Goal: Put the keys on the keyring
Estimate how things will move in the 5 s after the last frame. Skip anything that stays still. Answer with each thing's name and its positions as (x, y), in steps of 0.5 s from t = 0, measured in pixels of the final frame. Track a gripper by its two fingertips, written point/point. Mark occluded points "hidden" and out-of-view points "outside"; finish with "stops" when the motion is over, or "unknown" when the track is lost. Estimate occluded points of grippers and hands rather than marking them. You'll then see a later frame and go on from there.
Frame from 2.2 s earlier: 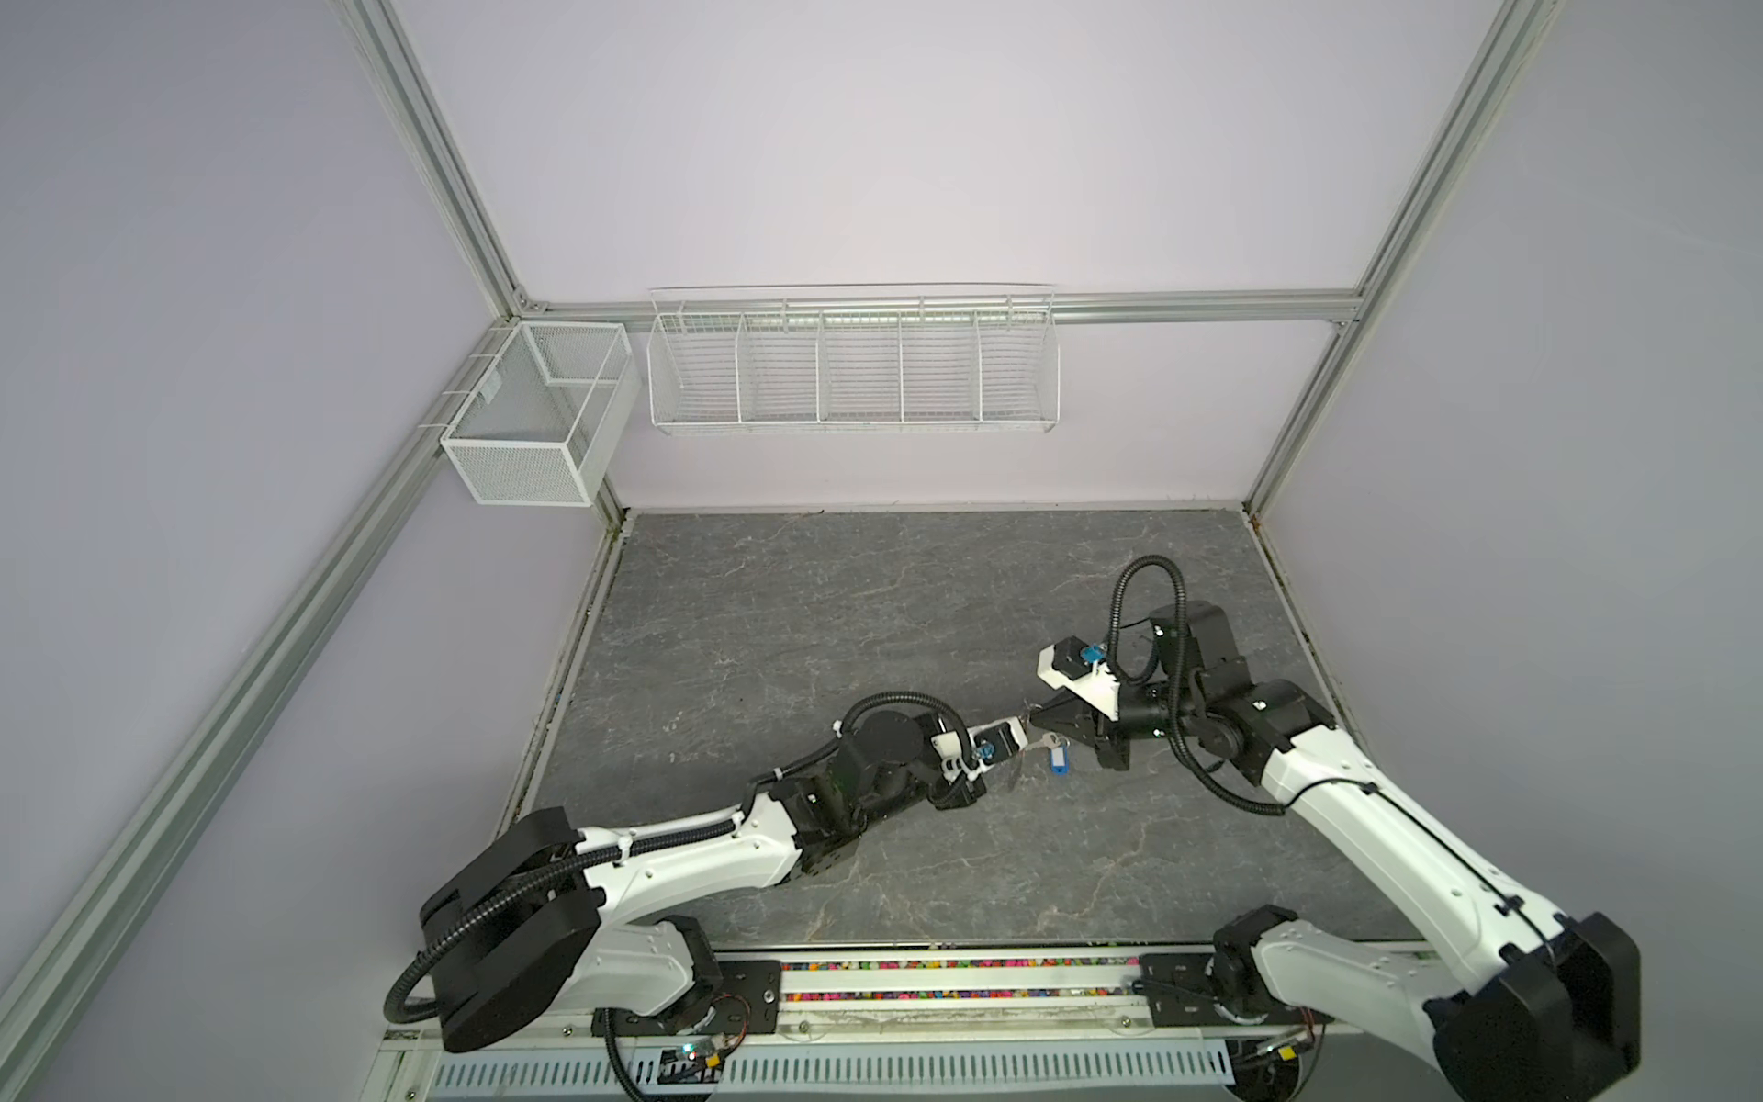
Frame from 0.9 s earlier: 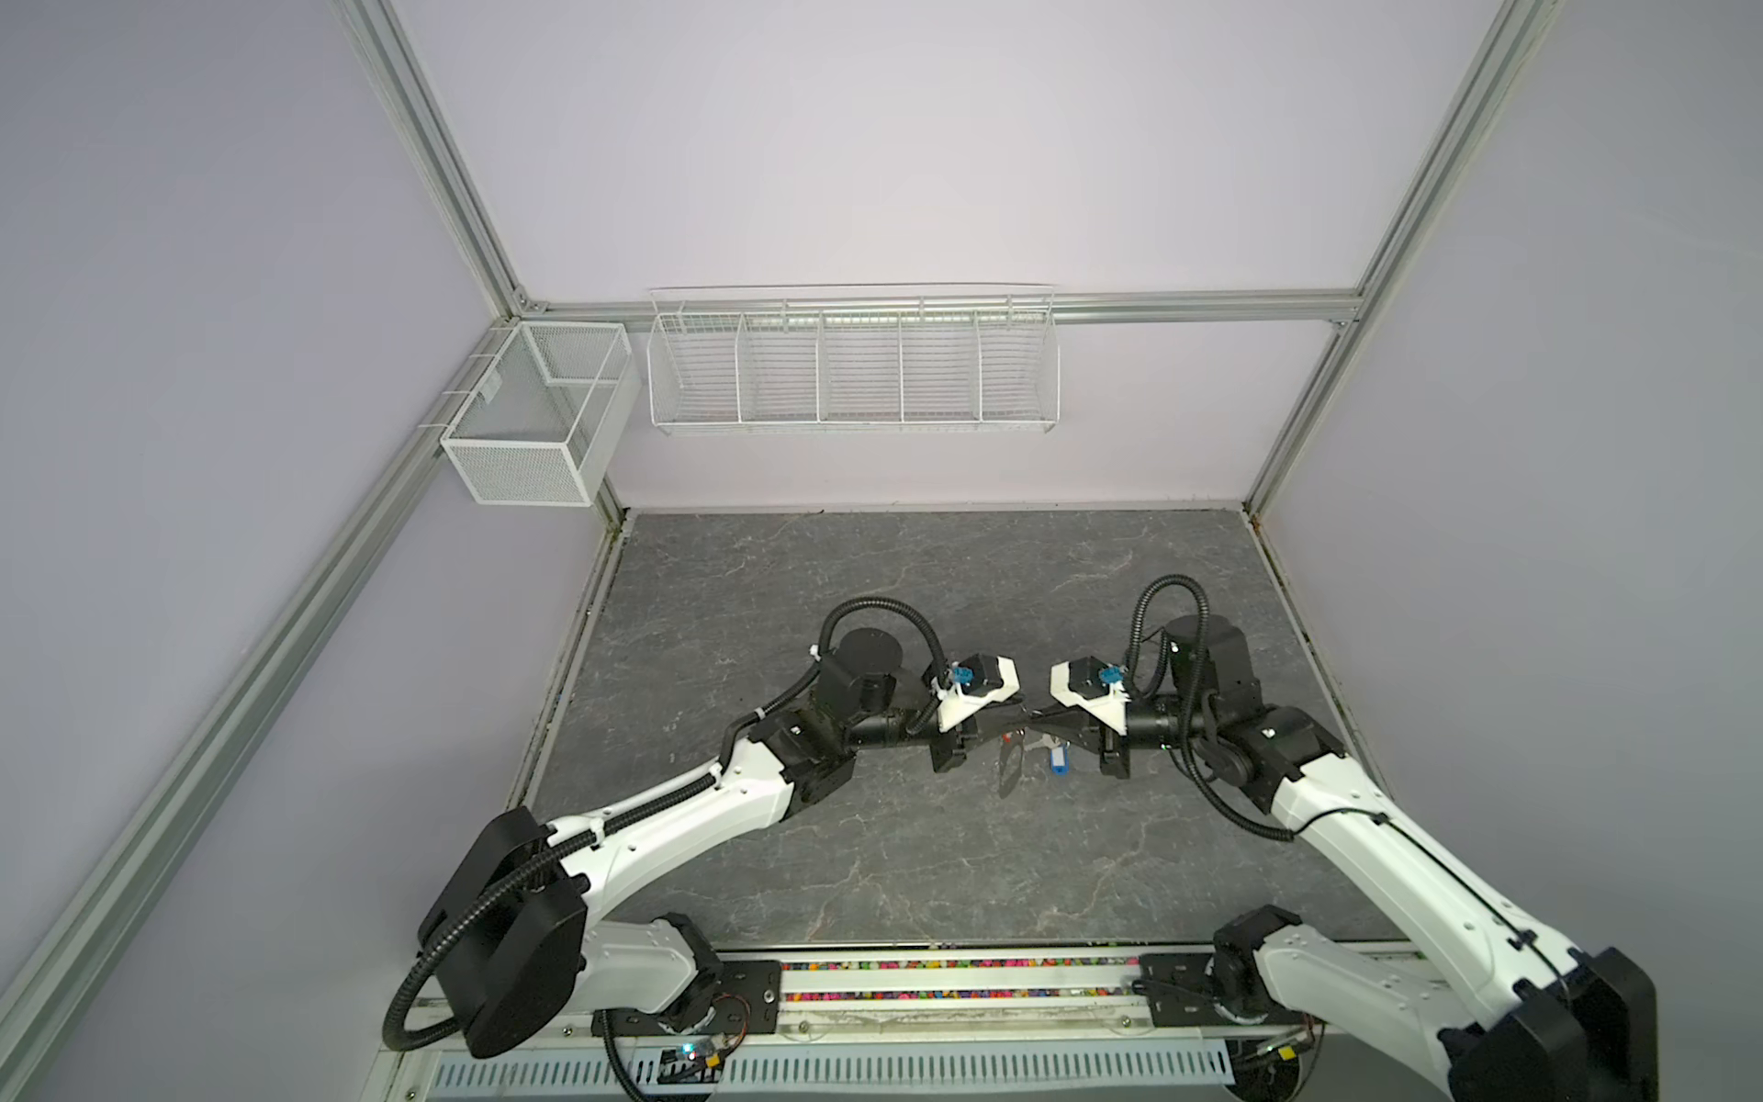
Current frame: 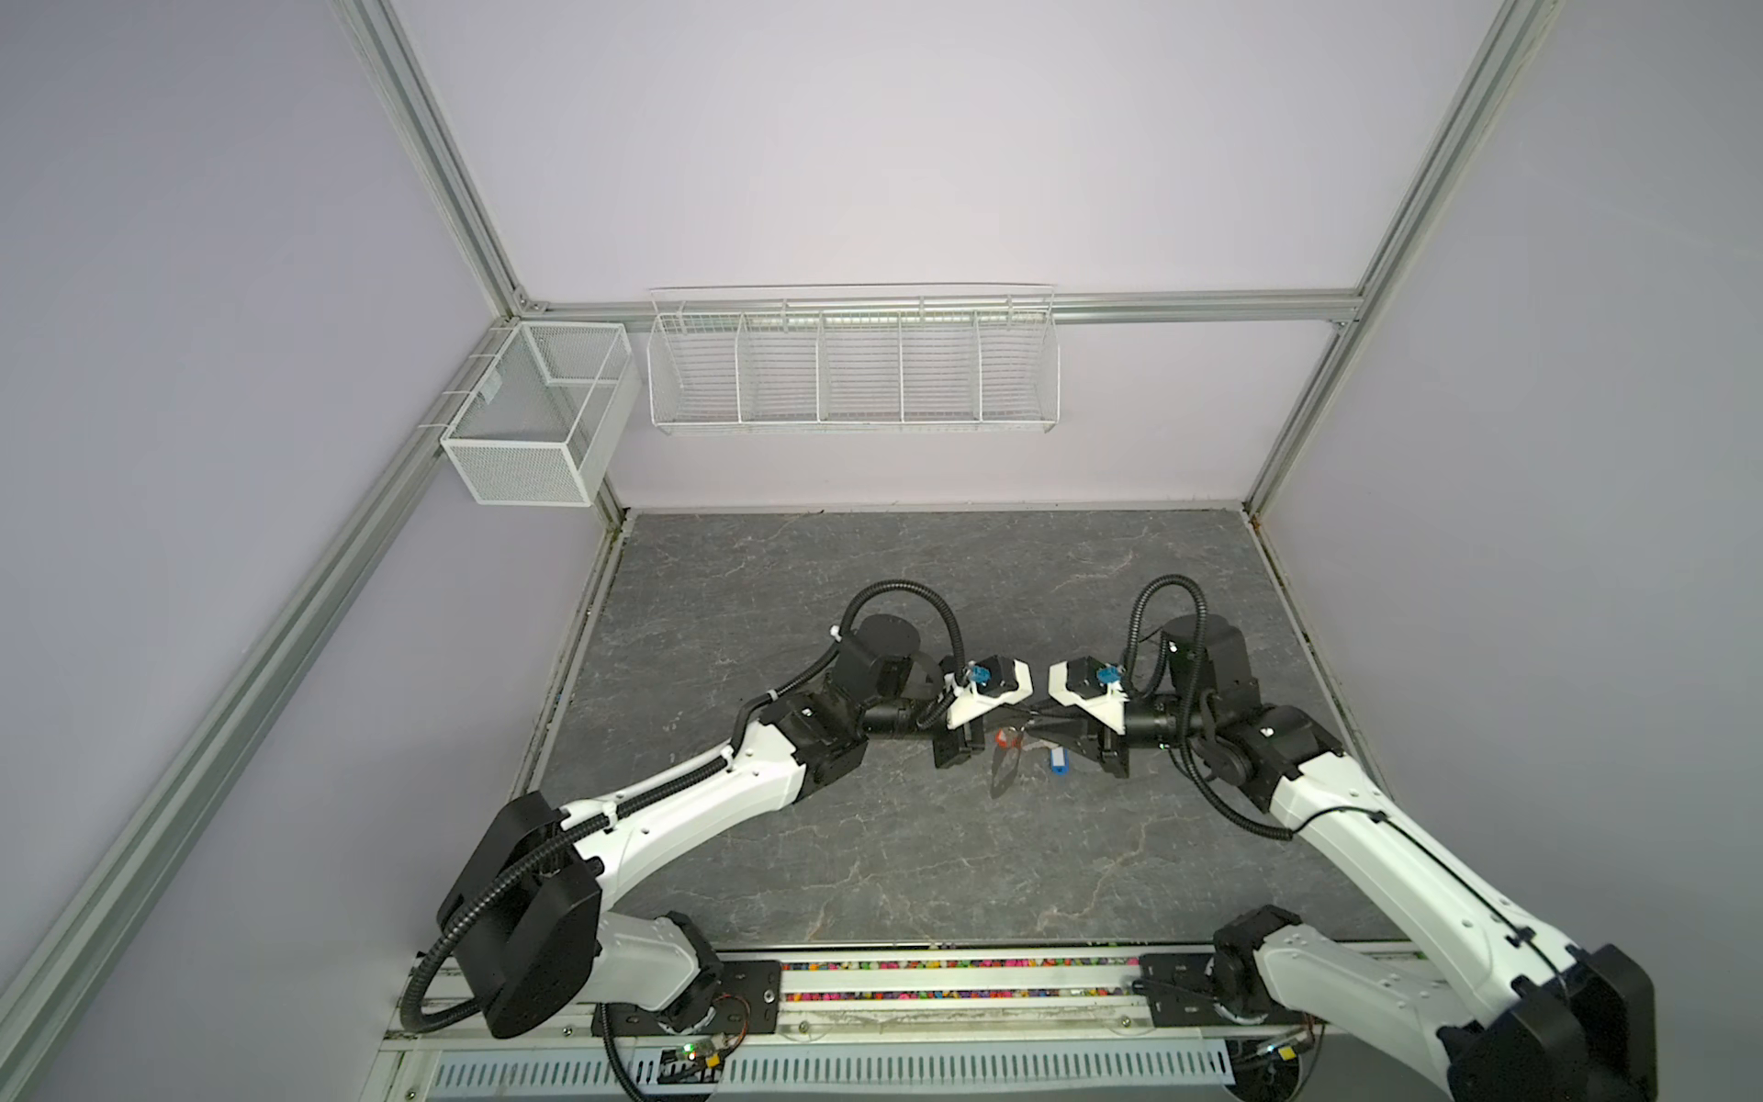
red-headed key: (1003, 741) (997, 736) (990, 735) (983, 748) (979, 760) (979, 769) (980, 766) (979, 749) (977, 731) stops
left gripper: (1036, 716)/(1033, 725) (1020, 715)/(1016, 723) (1007, 715)/(1001, 724) (999, 725)/(993, 733) (992, 740)/(987, 748) (988, 755)/(982, 762) (986, 752)/(981, 759) (991, 735)/(985, 743) (995, 719)/(990, 727) stops
right gripper: (1022, 722)/(1022, 730) (1017, 710)/(1017, 722) (1014, 704)/(1014, 722) (1017, 725)/(1014, 748) (1014, 742)/(1008, 764) (1001, 747)/(996, 765) (996, 745)/(990, 760) (998, 734)/(995, 751) (1003, 718)/(1003, 737) (1004, 706)/(1004, 725) (1002, 703)/(1002, 721)

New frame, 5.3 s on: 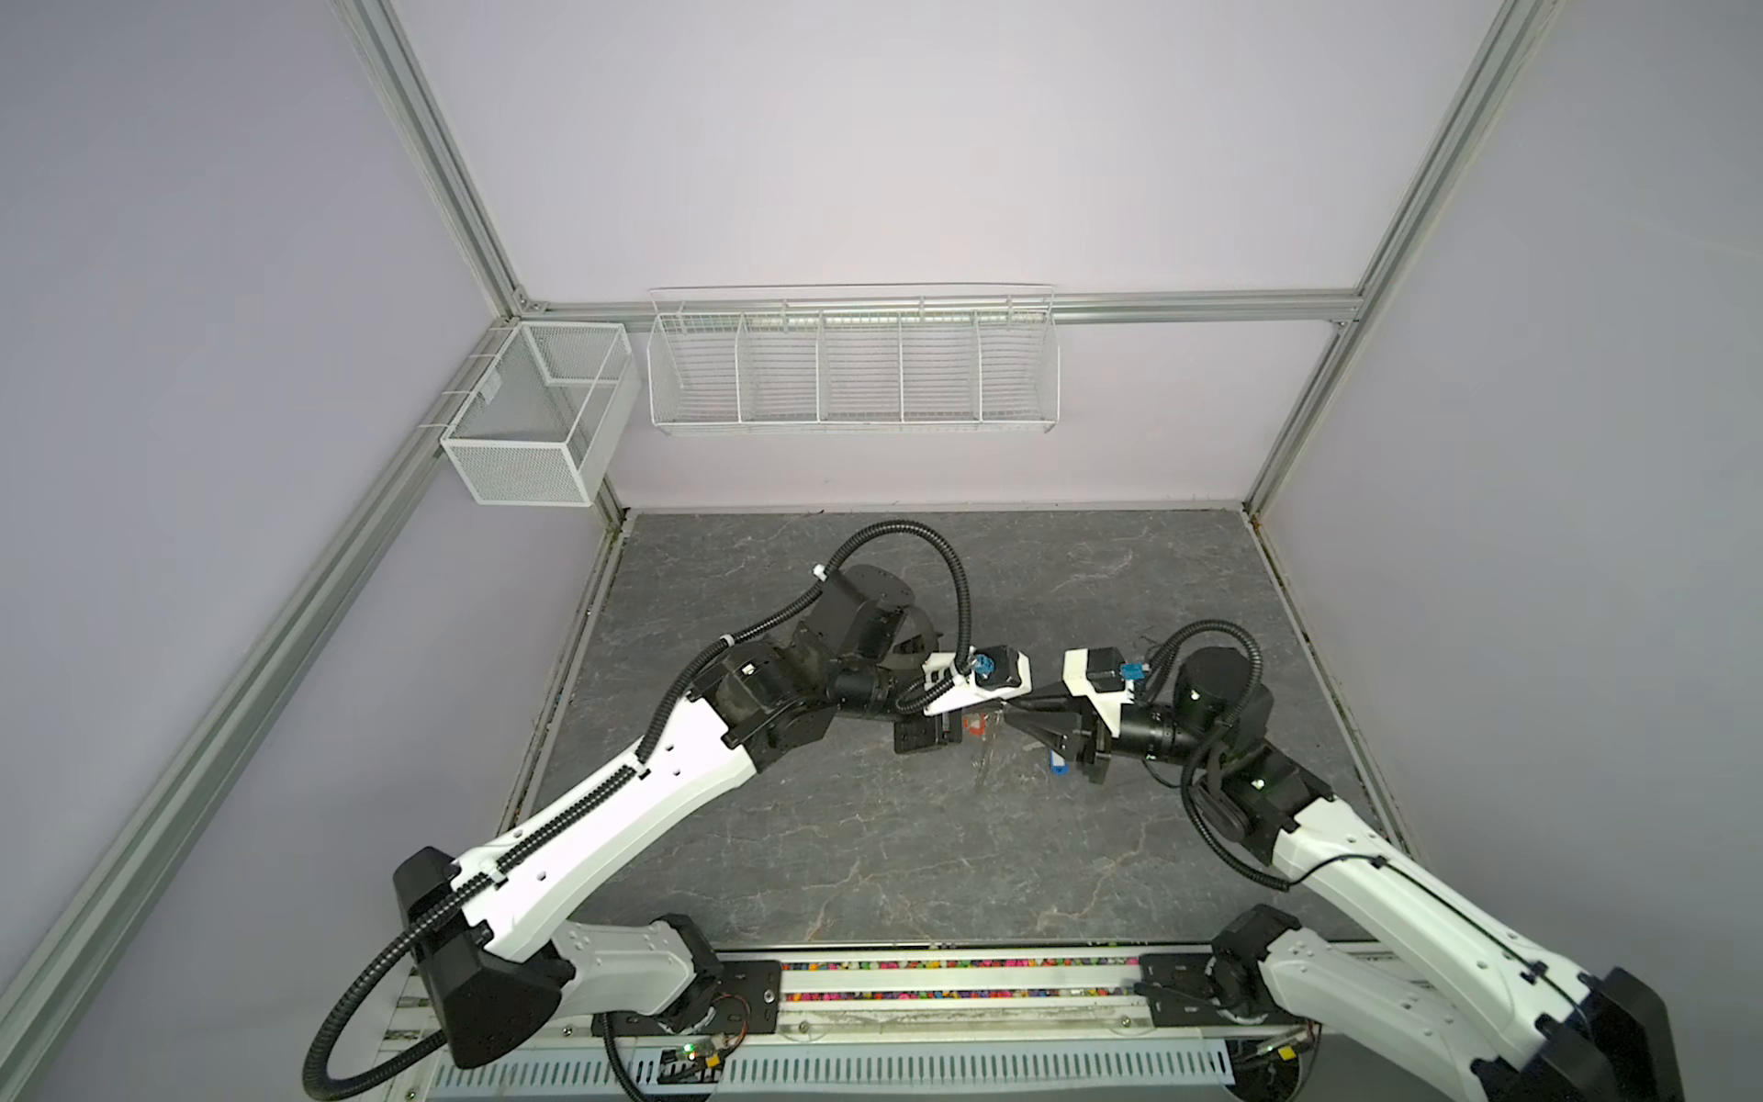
left gripper: (997, 708)/(995, 716) (1003, 708)/(1000, 716) (1000, 700)/(997, 711) (995, 692)/(992, 697) (1000, 692)/(997, 697) (998, 682)/(993, 689) (1000, 692)/(994, 700) (997, 697)/(992, 705) (997, 697)/(992, 705) (997, 694)/(992, 708) (970, 683)/(959, 694)

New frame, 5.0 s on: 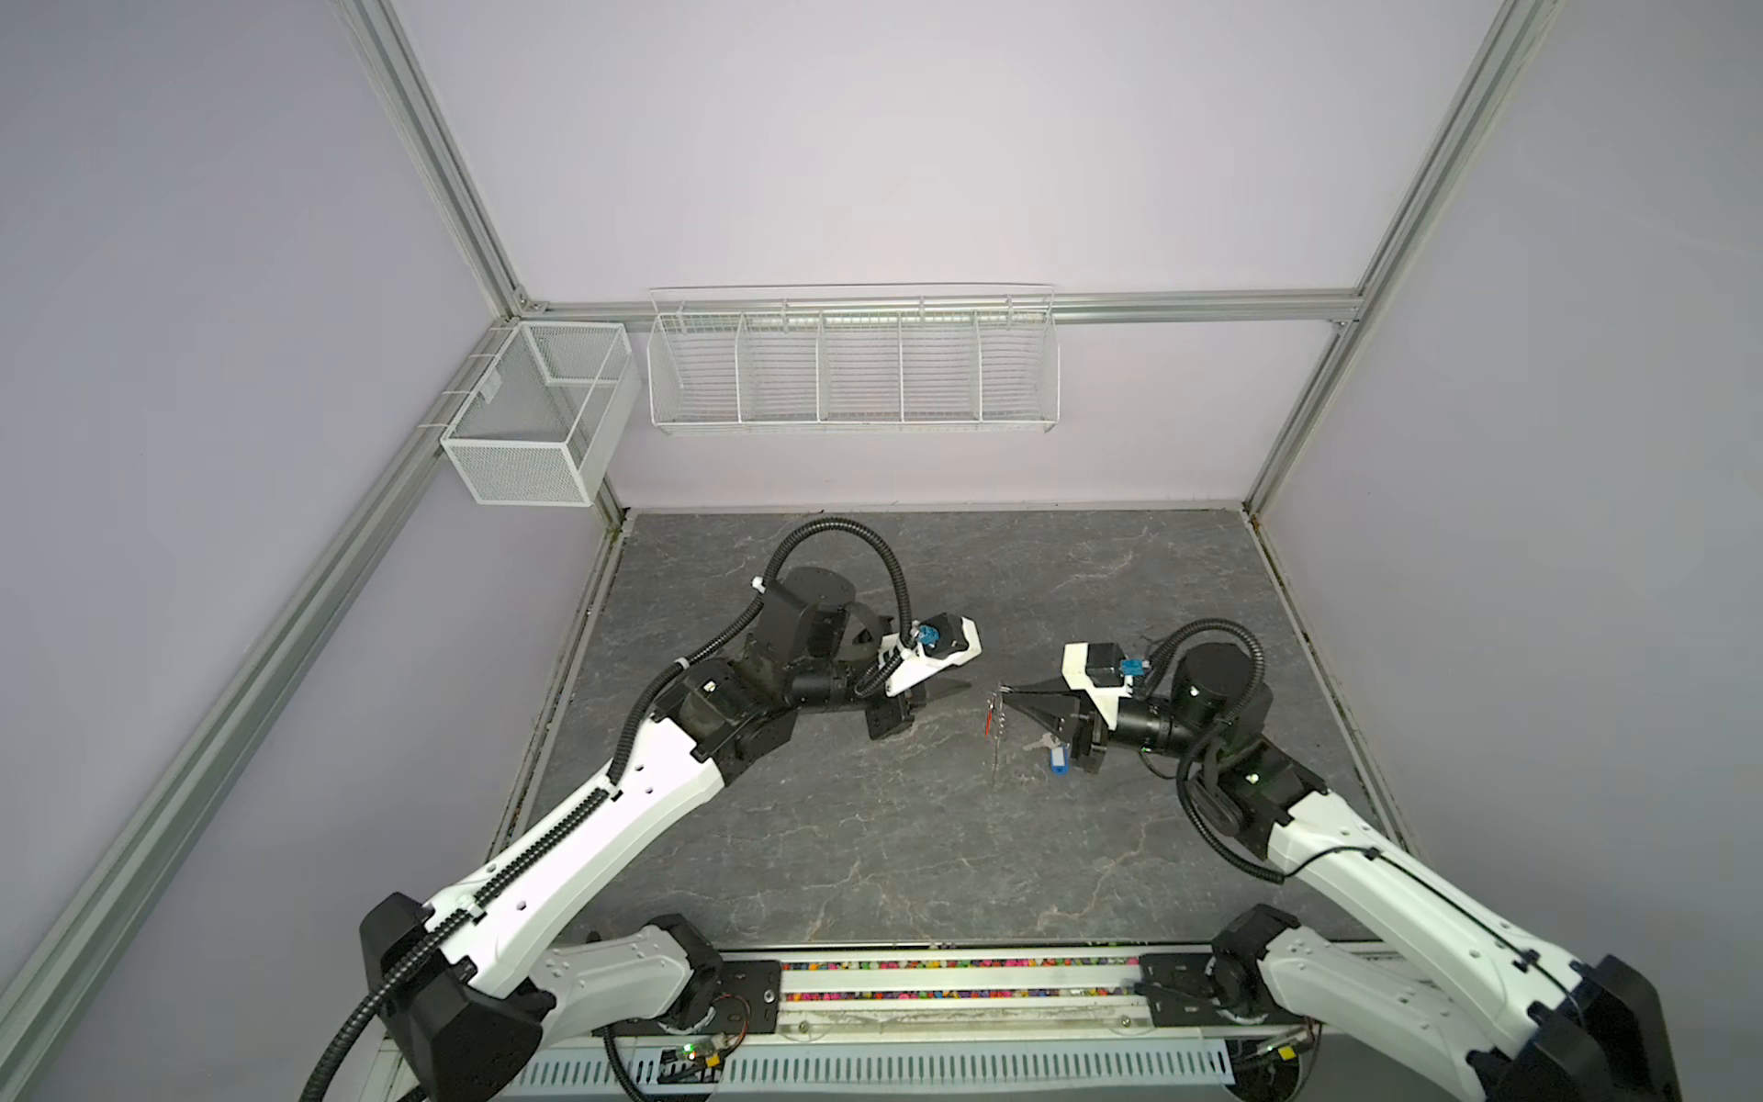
left gripper: (970, 683)/(959, 694) (993, 681)/(989, 695) (1000, 683)/(996, 693) (1000, 675)/(995, 683) (997, 689)/(992, 697) (997, 692)/(992, 700) (985, 688)/(978, 696) (983, 686)/(978, 692) (989, 700)/(986, 708) (995, 694)/(992, 703) (1004, 699)/(1002, 710)

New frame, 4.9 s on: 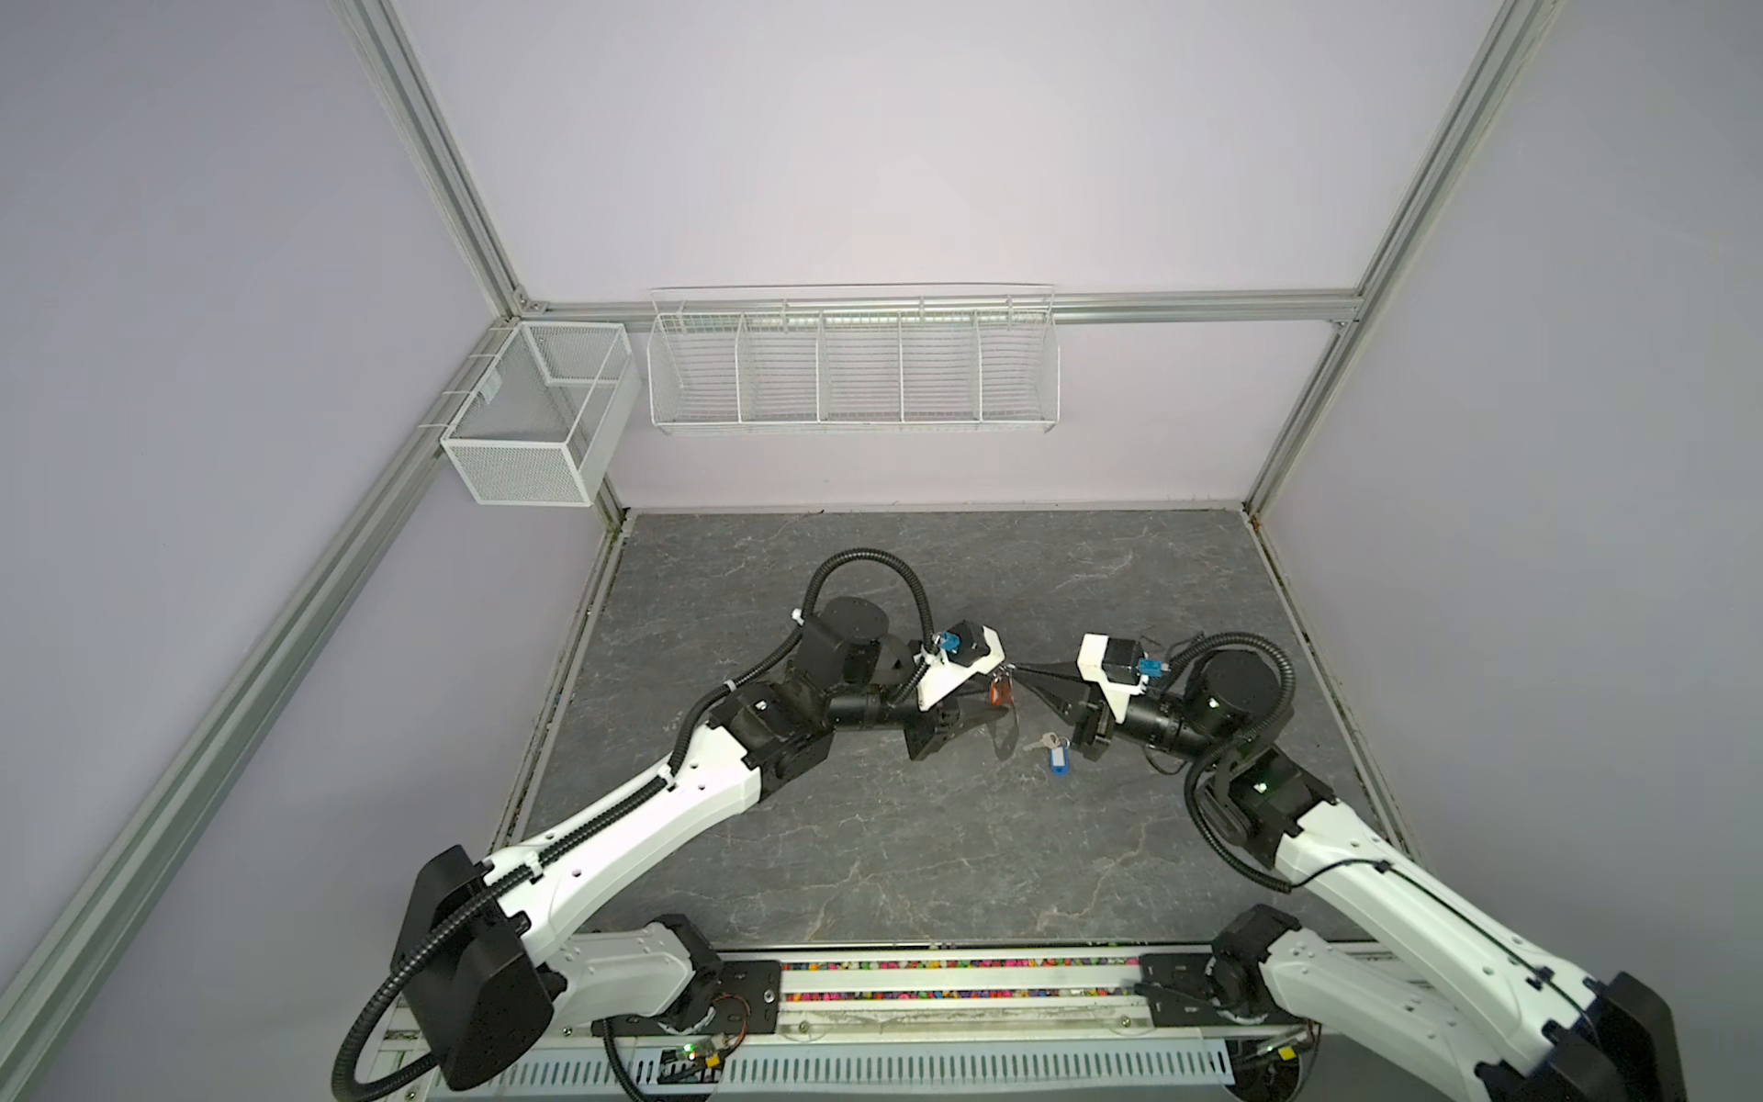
left gripper: (1005, 703)/(1003, 714) (1000, 686)/(997, 694) (1001, 687)/(997, 697) (983, 680)/(978, 689) (995, 671)/(992, 687) (1003, 670)/(1000, 683) (1008, 665)/(1003, 674) (1003, 673)/(997, 682) (1000, 680)/(995, 689) (997, 678)/(992, 692) (997, 697)/(995, 708)

